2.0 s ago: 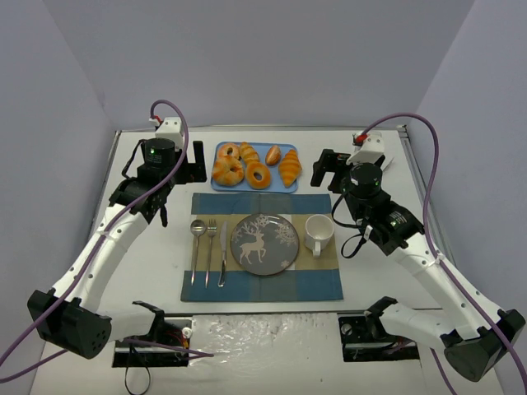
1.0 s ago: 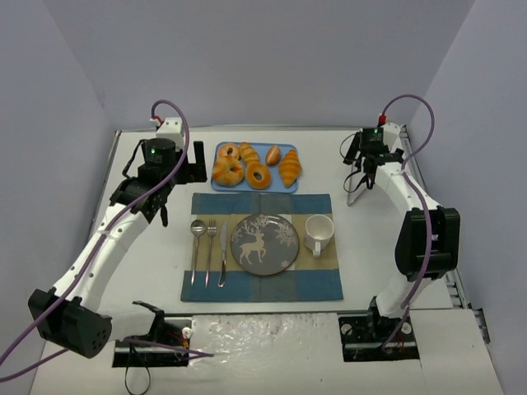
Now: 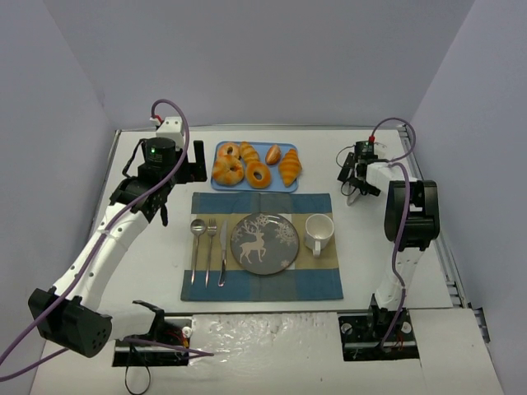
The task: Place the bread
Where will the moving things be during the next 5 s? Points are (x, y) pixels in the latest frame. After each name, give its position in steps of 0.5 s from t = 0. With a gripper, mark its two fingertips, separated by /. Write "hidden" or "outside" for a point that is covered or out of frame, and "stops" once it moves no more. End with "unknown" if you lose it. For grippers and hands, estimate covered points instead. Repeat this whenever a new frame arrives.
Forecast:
metal tongs: (362, 176) (362, 174) (357, 170) (336, 166) (315, 162) (303, 173) (301, 179) (297, 181) (299, 180) (302, 171) (272, 207)
large striped croissant: (289, 167) (289, 167) (289, 167) (289, 167) (289, 167) (289, 167) (290, 167) (289, 166) (292, 164) (293, 149) (249, 184)
right gripper: (341, 179)/(376, 195) (345, 181)/(370, 193) (343, 179)/(361, 189) (324, 174)/(344, 178) (306, 169)/(326, 167) (296, 182)/(314, 175) (292, 188)/(312, 183) (289, 191)/(309, 186) (292, 191)/(307, 186) (297, 183)/(312, 179) (276, 220)/(286, 210)

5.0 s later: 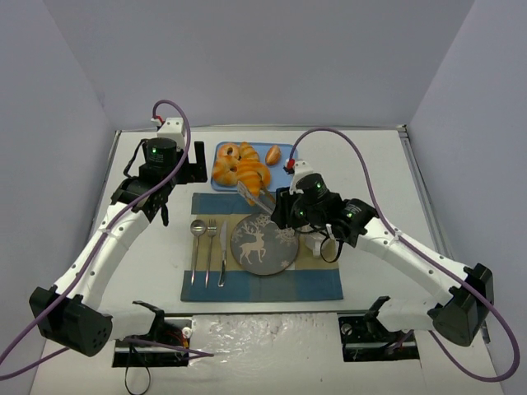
metal tongs: (272, 205) (270, 241) (269, 249) (270, 242) (275, 215) (278, 191) (271, 185) stops
large striped croissant: (249, 182) (249, 221) (249, 231) stops
right gripper: (276, 218)/(287, 207) (276, 252)/(284, 241) (275, 260)/(284, 247) (276, 255)/(286, 240) (274, 228)/(289, 216) (272, 202)/(291, 193) (264, 196)/(285, 188) (263, 195)/(282, 188) (262, 196)/(281, 188) (264, 196)/(279, 188) (267, 194)/(282, 187)

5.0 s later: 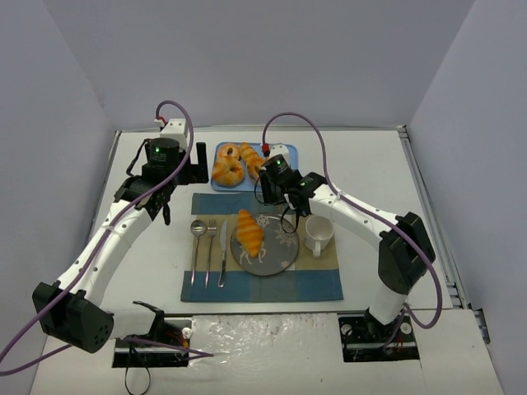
metal tongs: (272, 183) (280, 188) (289, 215) (291, 235) (291, 237) (291, 237) (291, 235) (297, 217) (336, 173) (375, 163) (365, 175)
smooth ring-shaped bagel: (259, 170) (263, 169) (273, 196) (272, 218) (275, 222) stops
right gripper: (267, 194)/(282, 187) (280, 198)/(293, 189) (293, 225)/(303, 215) (294, 243)/(303, 232) (296, 245)/(305, 234) (295, 246)/(306, 233) (294, 246)/(306, 231) (298, 228)/(312, 215) (326, 183)/(346, 178) (358, 171)/(379, 178) (347, 181)/(370, 193)

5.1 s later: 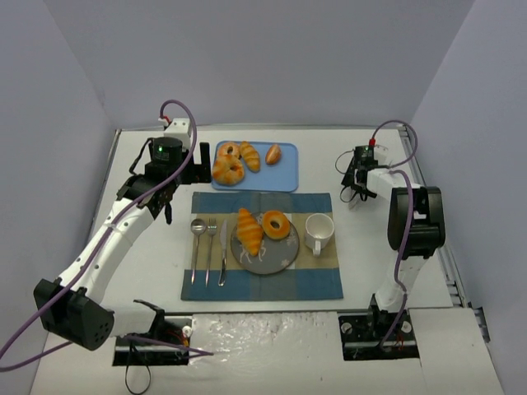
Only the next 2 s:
right gripper: (345, 183)/(368, 196) (343, 188)/(373, 202) (347, 170)/(382, 182) (317, 183)/(337, 188) (314, 188)/(334, 192)

